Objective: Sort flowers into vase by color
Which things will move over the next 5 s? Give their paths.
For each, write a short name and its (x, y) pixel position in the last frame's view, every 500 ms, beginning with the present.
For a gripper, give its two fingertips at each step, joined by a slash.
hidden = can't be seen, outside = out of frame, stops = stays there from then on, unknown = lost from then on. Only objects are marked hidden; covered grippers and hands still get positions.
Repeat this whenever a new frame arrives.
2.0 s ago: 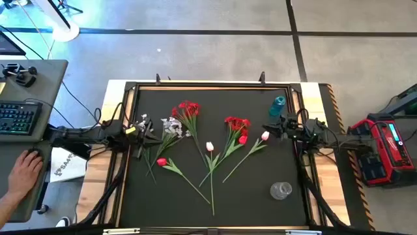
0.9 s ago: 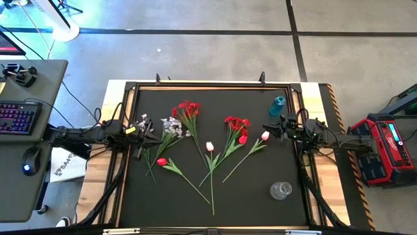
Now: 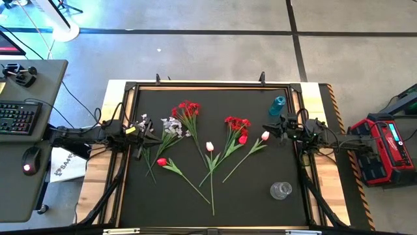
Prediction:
pale pink tulip: (248, 154) (248, 154) (248, 154) (248, 154) (248, 154) (248, 154) (248, 154) (248, 154) (248, 154) (250, 155) (258, 155)
left gripper: (163, 142)/(163, 141) (163, 142)/(163, 141) (164, 139)/(164, 138) (163, 133)/(163, 131) (163, 134)/(163, 133) (164, 136)/(164, 135) (164, 138)/(164, 136) stops
right gripper: (263, 125)/(263, 127) (263, 125)/(263, 127) (263, 125)/(263, 127) (265, 118)/(265, 119) (259, 123)/(259, 126) (254, 128)/(254, 133) (248, 133)/(248, 139) (251, 135)/(251, 141) (253, 138)/(254, 144) (256, 140)/(257, 145) (258, 137)/(258, 139)

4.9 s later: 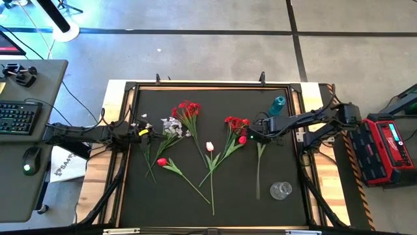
pale pink tulip: (259, 160) (254, 134) (274, 105) (294, 77) (298, 63) (292, 65) (286, 72) (282, 83) stops
left gripper: (167, 138)/(167, 136) (167, 137)/(167, 136) (167, 133)/(167, 132) (167, 129)/(167, 128) (167, 127)/(167, 126) (167, 127)/(167, 126) (167, 127)/(167, 126) (167, 129)/(167, 128) (167, 129)/(167, 128) (168, 126)/(168, 125) (177, 133)/(177, 130)
right gripper: (259, 141)/(259, 143) (255, 121)/(255, 123) (275, 96)/(275, 98) (295, 72)/(295, 74) (299, 60)/(300, 62) (293, 60)/(294, 61) (287, 65)/(288, 67) (279, 75)/(281, 80) (274, 91)/(276, 98) (258, 112)/(260, 119) (241, 133)/(243, 141)

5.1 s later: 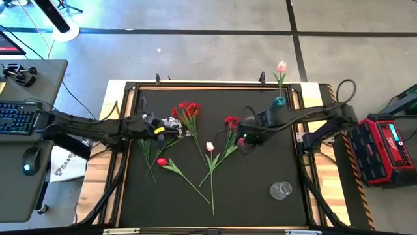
pale pink tulip: (212, 174) (212, 174) (212, 174) (212, 174) (212, 174) (208, 172) (219, 146) (218, 128) (220, 118) (226, 117) (228, 117)
red tulip: (180, 176) (180, 176) (180, 176) (180, 176) (180, 176) (174, 180) stops
red tulip: (225, 157) (225, 157) (225, 157) (225, 157) (225, 157) (225, 157) (233, 163) stops
left gripper: (179, 134)/(179, 131) (190, 144)/(191, 139) (201, 154)/(203, 147) (209, 160)/(211, 153) (212, 161)/(212, 157) (212, 159)/(213, 157) (223, 133)/(223, 131) (225, 115)/(225, 113) (228, 105)/(228, 103) (233, 106)/(233, 104) (235, 106)/(235, 104)
right gripper: (237, 138)/(240, 145) (234, 135)/(237, 143) (232, 133)/(235, 140) (239, 128)/(241, 136) (261, 119)/(259, 128) (263, 123)/(261, 131) (261, 125)/(260, 131) (249, 129)/(249, 134) (238, 128)/(238, 133) (230, 120)/(230, 126) (228, 118)/(227, 121)

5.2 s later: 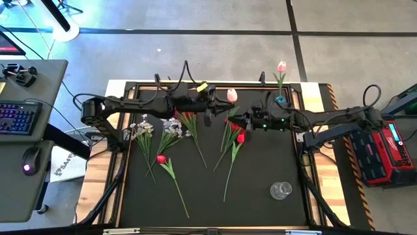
pale pink tulip: (228, 117) (245, 99) (284, 83) (290, 82) (296, 80) (299, 80) (290, 85) (280, 89) stops
left gripper: (235, 106)/(235, 104) (234, 112)/(235, 104) (233, 116)/(233, 108) (233, 114)/(233, 107) (233, 113)/(233, 106) (232, 112)/(232, 104) (231, 111)/(230, 103) (230, 110)/(229, 102) (225, 117)/(224, 110) (215, 123)/(215, 118) (201, 126)/(205, 121)
right gripper: (228, 118)/(228, 120) (244, 103)/(244, 105) (278, 99)/(279, 101) (283, 96)/(283, 98) (287, 93)/(288, 95) (290, 90)/(290, 92) (284, 91)/(285, 94) (279, 92)/(280, 96) (272, 97)/(273, 103) (248, 108)/(249, 114) (235, 107)/(236, 114)

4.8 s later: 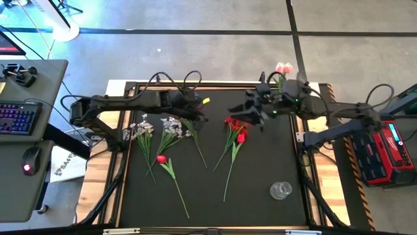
red flower bunch: (191, 127) (191, 127) (191, 127) (191, 127) (191, 127) (191, 127) (192, 127) (205, 125) (210, 119) (217, 110) (226, 104)
lavender flower bunch: (167, 140) (167, 140) (167, 140) (167, 140) (167, 140) (167, 140) (167, 140) (178, 139) stops
left gripper: (205, 123)/(208, 119) (195, 130)/(199, 124) (193, 131)/(197, 125) (190, 134)/(195, 127) (188, 131)/(195, 125) (188, 128)/(195, 125) (191, 127)/(194, 125) (205, 126)/(207, 124) (210, 119)/(212, 117) (217, 112)/(218, 110) (226, 111)/(226, 109)
right gripper: (227, 109)/(230, 116) (247, 105)/(246, 111) (255, 104)/(254, 110) (250, 121)/(249, 126) (246, 128)/(245, 133) (244, 132)/(244, 137) (244, 132)/(244, 137) (244, 132)/(244, 137) (244, 132)/(244, 137) (237, 122)/(236, 127) (228, 116)/(226, 123)

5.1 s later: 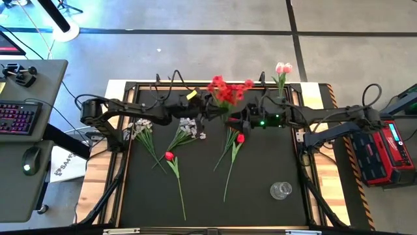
red flower bunch: (227, 103) (233, 104) (239, 100) (277, 80) (298, 72) (307, 70) (309, 71) (300, 72) (290, 76) (290, 78) (290, 80)
left gripper: (228, 111)/(228, 109) (232, 114)/(232, 112) (231, 117)/(231, 110) (231, 118)/(231, 111) (230, 117)/(230, 109) (229, 113)/(229, 106) (228, 112)/(228, 105) (227, 107)/(226, 100) (227, 106)/(225, 99) (227, 109)/(226, 102) (227, 112)/(226, 106)
right gripper: (226, 116)/(225, 124) (227, 118)/(227, 120) (236, 114)/(236, 116) (277, 98)/(278, 100) (291, 92)/(292, 94) (295, 90)/(296, 92) (295, 89)/(296, 91) (288, 90)/(289, 92) (282, 92)/(283, 94) (281, 92)/(282, 96) (279, 93)/(281, 98)

